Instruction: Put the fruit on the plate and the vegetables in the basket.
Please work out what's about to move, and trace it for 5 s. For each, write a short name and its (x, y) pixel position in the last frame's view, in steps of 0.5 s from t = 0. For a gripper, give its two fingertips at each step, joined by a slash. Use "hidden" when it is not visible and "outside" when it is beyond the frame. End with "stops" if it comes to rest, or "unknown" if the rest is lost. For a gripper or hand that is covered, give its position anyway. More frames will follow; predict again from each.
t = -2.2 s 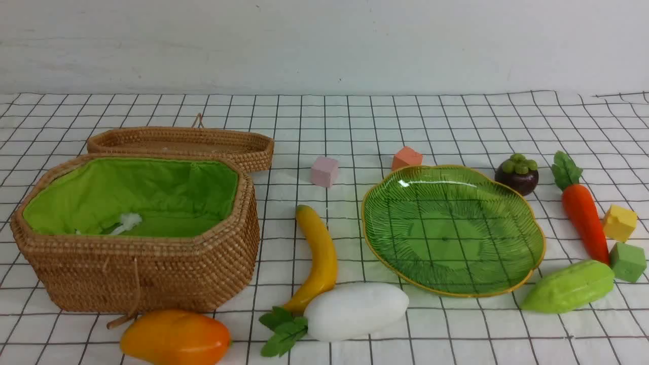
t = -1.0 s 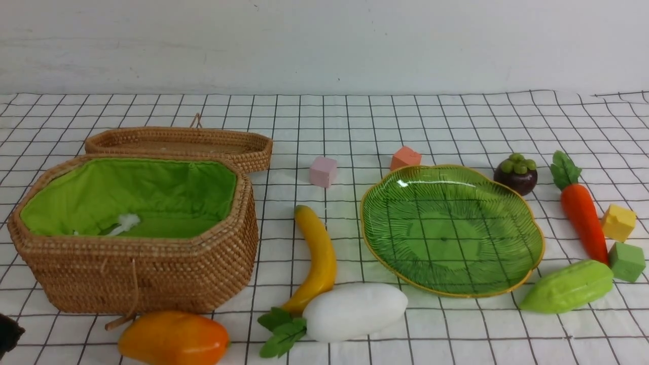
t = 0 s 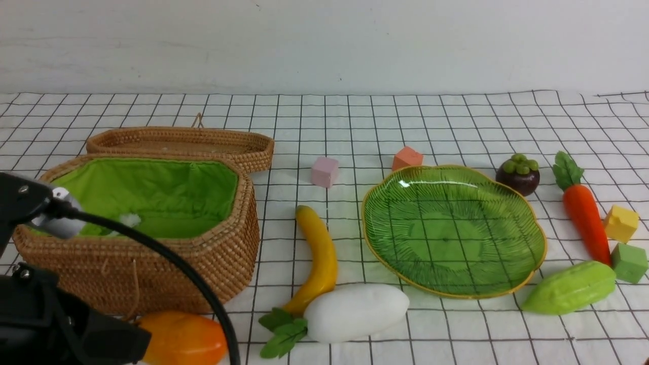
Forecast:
orange mango: (175, 338) (175, 338) (175, 338) (179, 339) (189, 342) (199, 345) (259, 312) (332, 269) (404, 226) (442, 229) (463, 249)
robot's left gripper: (139, 347)/(139, 347) outside (165, 359)/outside (171, 323)/outside (189, 337)/outside (205, 330)/outside (218, 348)/outside (207, 356)/outside (403, 210)/(435, 244) (446, 190)/(480, 224) (414, 197)/(438, 215)

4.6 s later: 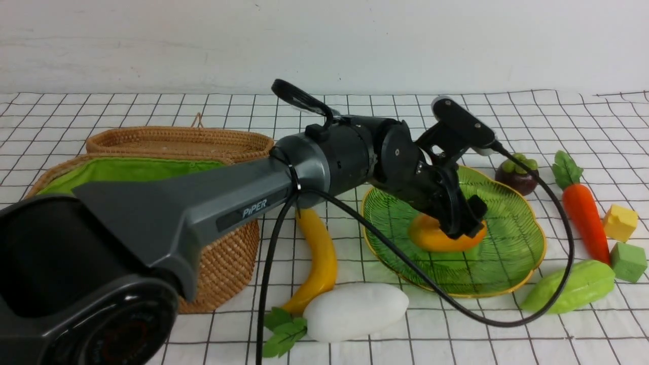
orange mango: (447, 232) (467, 253) (455, 239) stops
white radish with green leaves: (345, 314) (345, 314) (345, 314) (335, 311) (248, 226) (153, 192) (137, 214) (157, 229) (164, 234) (164, 234) hidden
yellow banana: (315, 263) (315, 263) (315, 263) (315, 263) (315, 263) (315, 263) (315, 263) (315, 263) (314, 254) (326, 215) (381, 206)
robot's left gripper: (445, 189)/(481, 224) (390, 199)/(400, 207) (342, 280)/(358, 316) (344, 300)/(357, 336) (312, 200)/(327, 245) (130, 142)/(142, 181) (142, 131)/(163, 167) (327, 249)/(337, 254) (300, 271)/(331, 292) (325, 225)/(347, 239) (404, 213)/(413, 235)

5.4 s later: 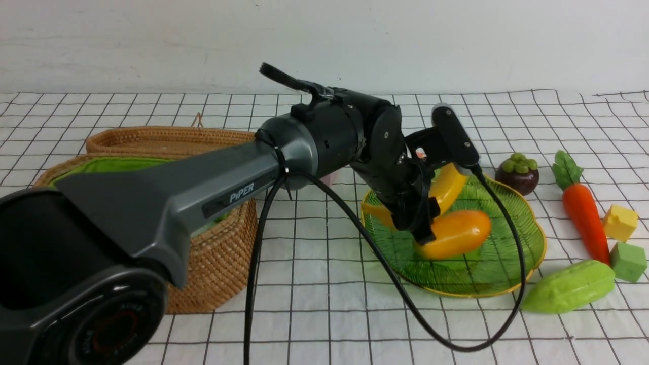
orange mango: (452, 235) (465, 243) (469, 244) stops
yellow banana: (426, 199) (433, 223) (436, 232) stops
light green gourd: (570, 287) (570, 287) (570, 287) (570, 287) (570, 287) (575, 286) (585, 293) (567, 257) (374, 154) (138, 129) (135, 203)
robot's left gripper: (417, 199)/(429, 225) (388, 138)/(405, 152) (205, 101)/(205, 101) (78, 301)/(78, 301) (83, 273)/(83, 273) (78, 278)/(78, 278) (78, 277)/(78, 277) (78, 280)/(78, 280) outside outside outside
robot's right gripper: outside outside (589, 231)/(602, 228) (549, 215)/(561, 209) (592, 274)/(598, 230) (572, 304)/(570, 263) (572, 312)/(571, 283) (595, 314)/(600, 285) (321, 134)/(350, 109) (93, 161)/(122, 127) (108, 179)/(142, 138)

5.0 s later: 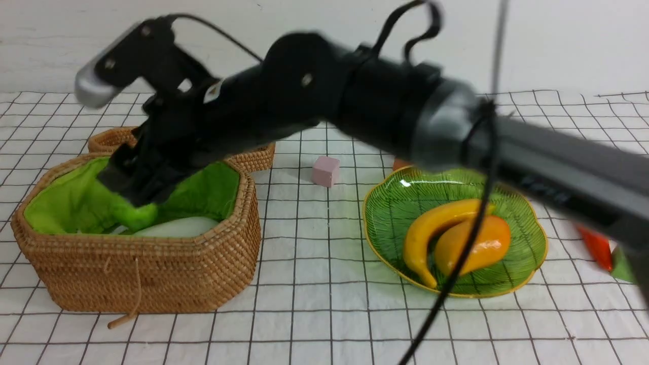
orange carrot with green leaves: (582, 210) (582, 210) (578, 208) (573, 207) (579, 202) (452, 133) (281, 118) (140, 165) (132, 221) stops
robot's left gripper: outside (60, 245)/(62, 246) (113, 334)/(114, 338) (101, 286)/(103, 291) (98, 280)/(101, 286) (79, 256)/(83, 262) outside outside outside outside (54, 247)/(60, 250)
robot's right gripper: (108, 179)/(142, 138) (489, 70)/(489, 70) (589, 170)/(613, 172) (550, 209)/(581, 208) (551, 212)/(577, 211) (497, 107)/(522, 108) (143, 123)/(167, 100) (107, 164)/(136, 131) (149, 148)/(176, 126) (466, 89)/(466, 89) (577, 126)/(589, 125)

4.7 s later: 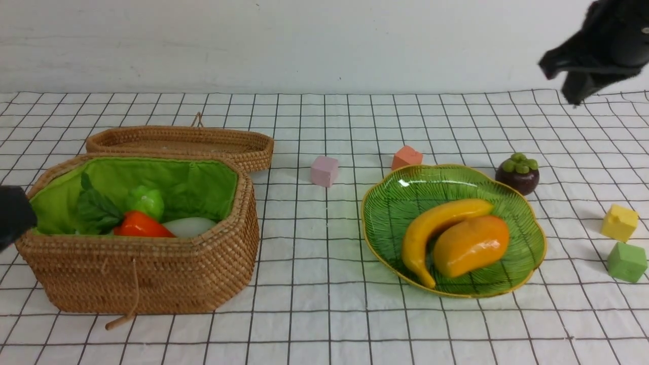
dark purple mangosteen: (517, 175) (517, 175) (520, 173) (523, 169) (526, 166) (567, 118) (514, 172) (427, 187) (417, 194) (412, 195) (410, 196)
robot's left gripper: (18, 199)/(23, 200) (61, 253)/(66, 257) (66, 264)/(71, 267) (67, 271)/(73, 275) (62, 265)/(68, 269) (53, 256)/(58, 259) (25, 231)/(30, 234) outside outside outside (28, 355)/(28, 355)
robot's right gripper: (562, 94)/(562, 94) (524, 152)/(558, 155) (496, 170)/(535, 170) (498, 178)/(535, 178) (500, 177)/(536, 176) (538, 118)/(581, 117) (477, 171)/(520, 166) (402, 187)/(440, 180) (406, 172)/(447, 160) (555, 210)/(569, 206) outside

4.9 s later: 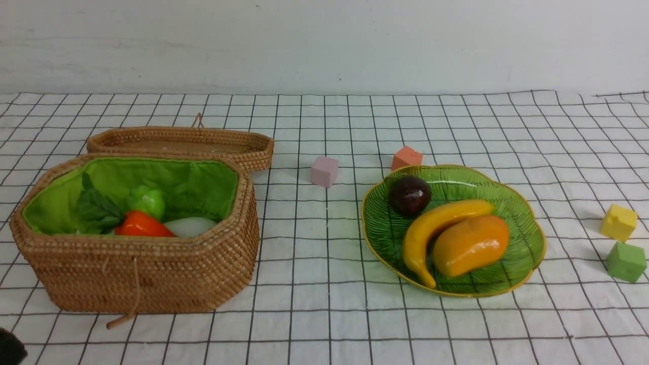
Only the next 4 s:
robot's left gripper: (11, 342)/(11, 342) outside outside outside outside outside outside stops

